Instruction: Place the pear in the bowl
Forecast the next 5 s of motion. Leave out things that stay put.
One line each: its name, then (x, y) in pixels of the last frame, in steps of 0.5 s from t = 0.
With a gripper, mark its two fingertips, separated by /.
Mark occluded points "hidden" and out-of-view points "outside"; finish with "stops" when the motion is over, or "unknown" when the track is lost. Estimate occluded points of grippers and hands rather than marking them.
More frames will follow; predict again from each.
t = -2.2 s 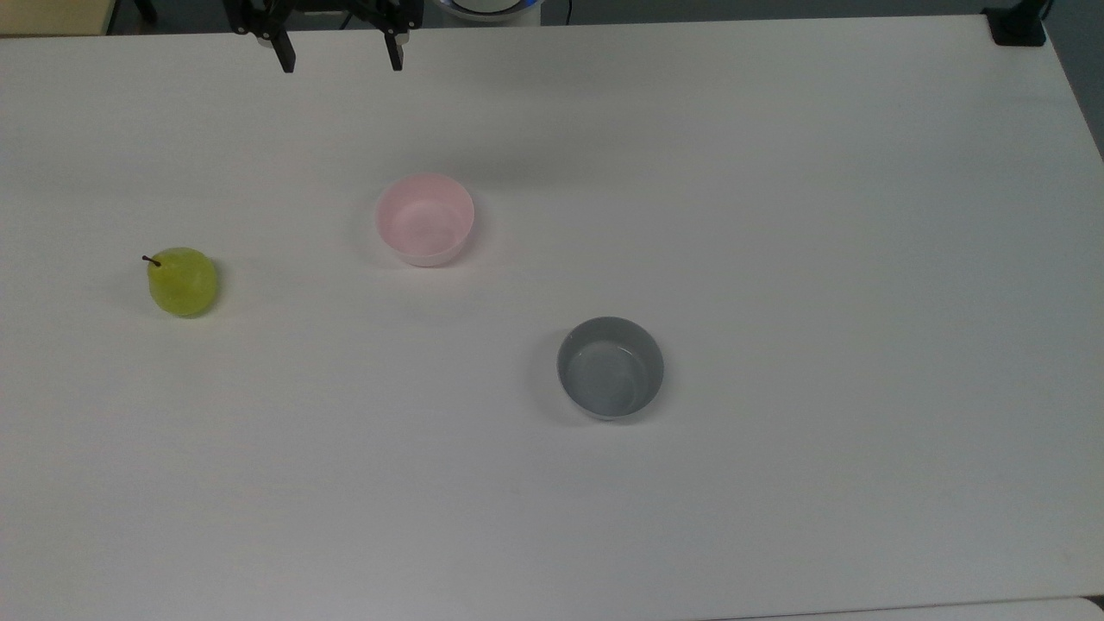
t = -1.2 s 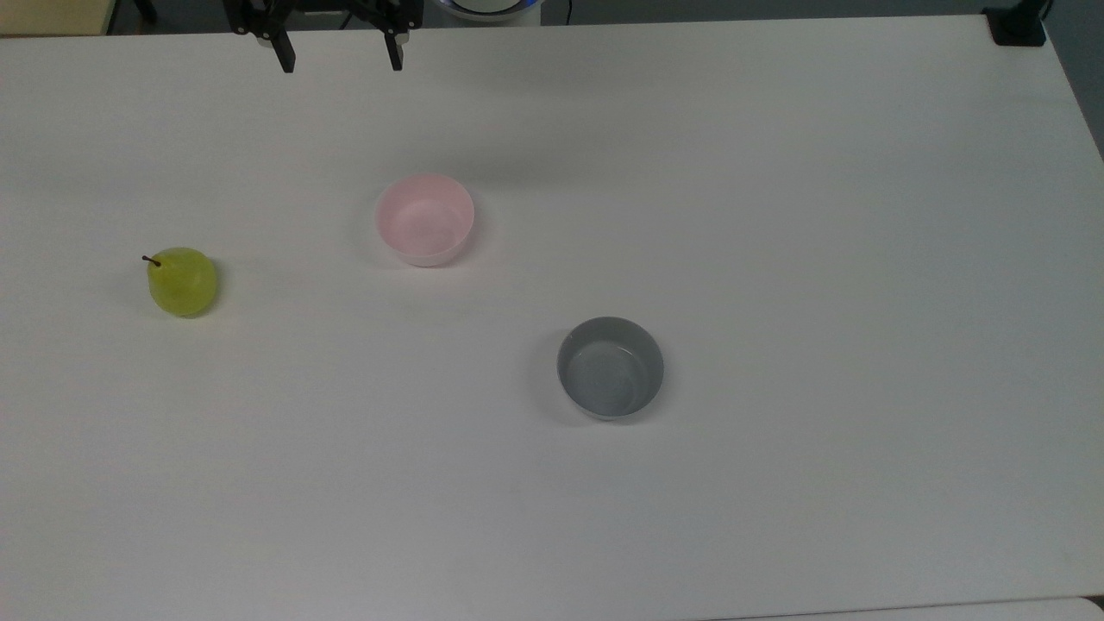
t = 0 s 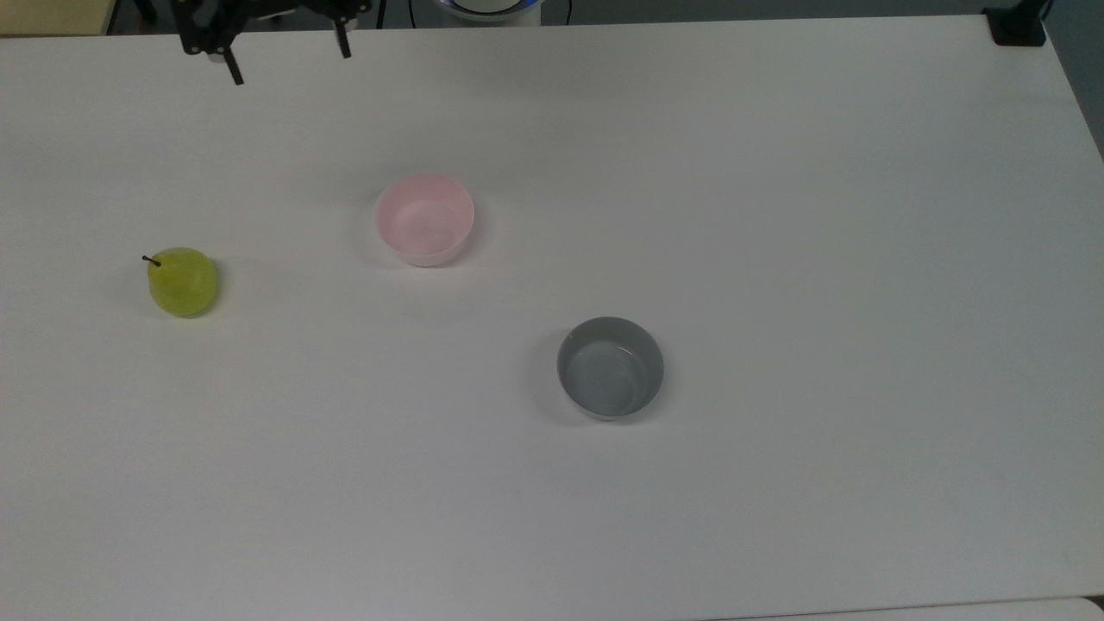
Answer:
green pear: (183, 281) (183, 281) (183, 281) (183, 281) (183, 281) (183, 281) (183, 281) (183, 281) (183, 279) (183, 276) (174, 244)
gripper: (239, 76)/(337, 53) (188, 122)/(286, 104) (145, 168)/(239, 157) (121, 200)/(212, 192) (135, 246)/(222, 238) (134, 264)/(218, 256) (131, 278)/(215, 271) (139, 281)/(215, 275) (152, 284)/(205, 279) (153, 278)/(206, 273) (143, 246)/(199, 241)

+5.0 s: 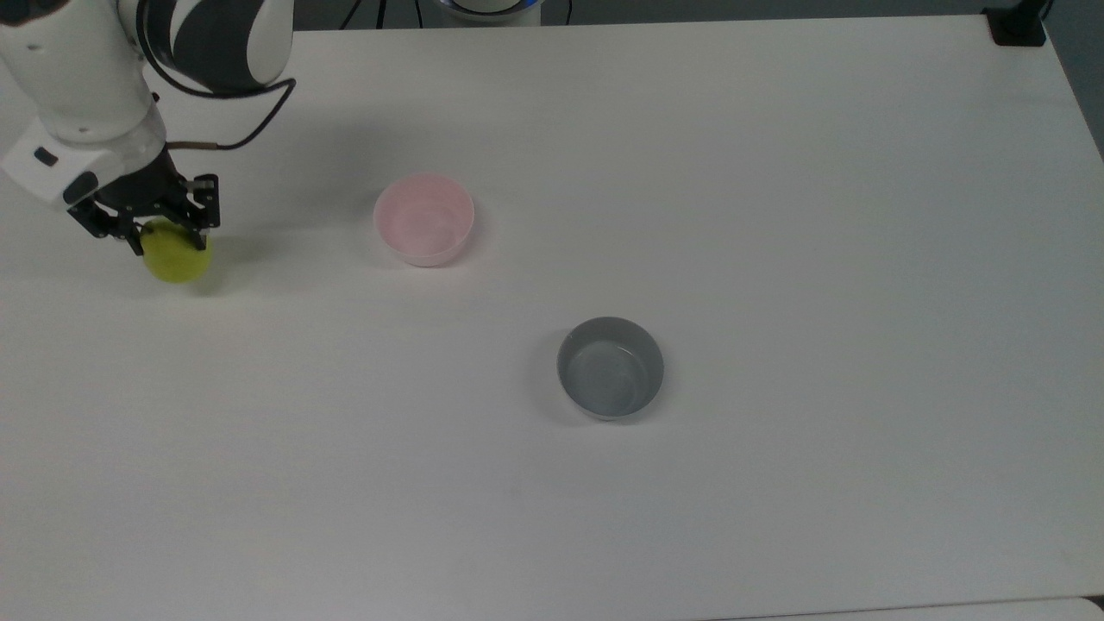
green pear: (174, 248) (183, 185) (218, 132) (266, 94) (322, 68) (367, 75) (398, 135) (420, 178) (427, 208) (426, 222) (426, 224)
gripper: (144, 250)/(200, 245) (147, 180)/(206, 175) (182, 124)/(244, 118) (233, 92)/(296, 90) (283, 43)/(348, 41) (342, 65)/(404, 60) (365, 135)/(421, 130) (394, 179)/(446, 173) (401, 217)/(450, 210) stops

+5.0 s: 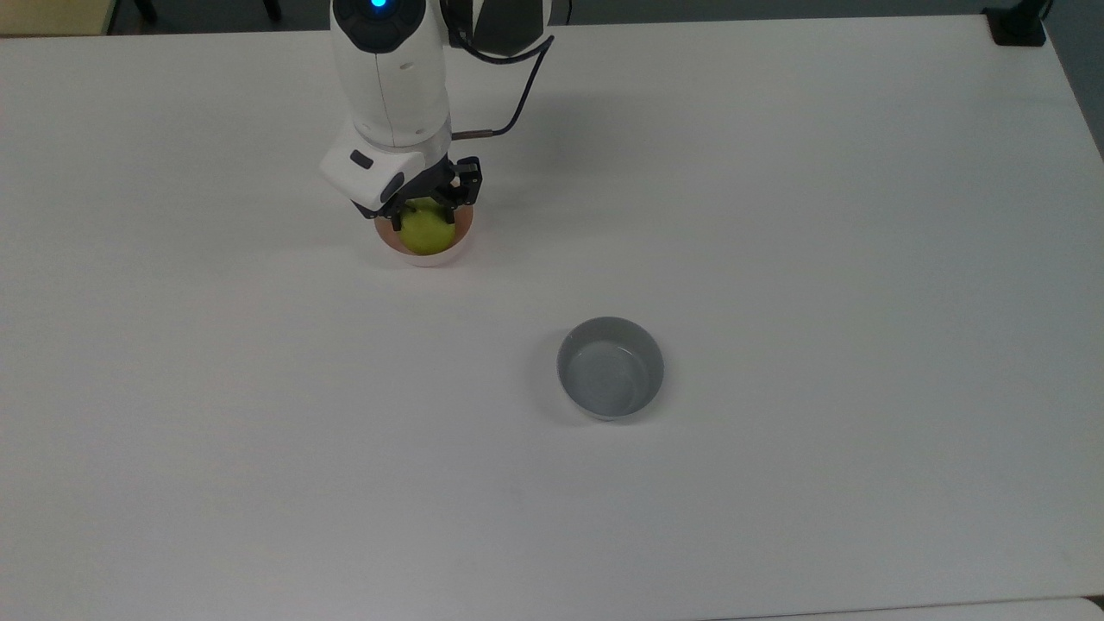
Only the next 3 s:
gripper: (400, 226)/(449, 219) (383, 223)/(457, 213) (369, 211)/(446, 202) (320, 150)/(407, 145) (274, 101)/(368, 101) (254, 48)/(354, 55) (279, 54)/(377, 54)

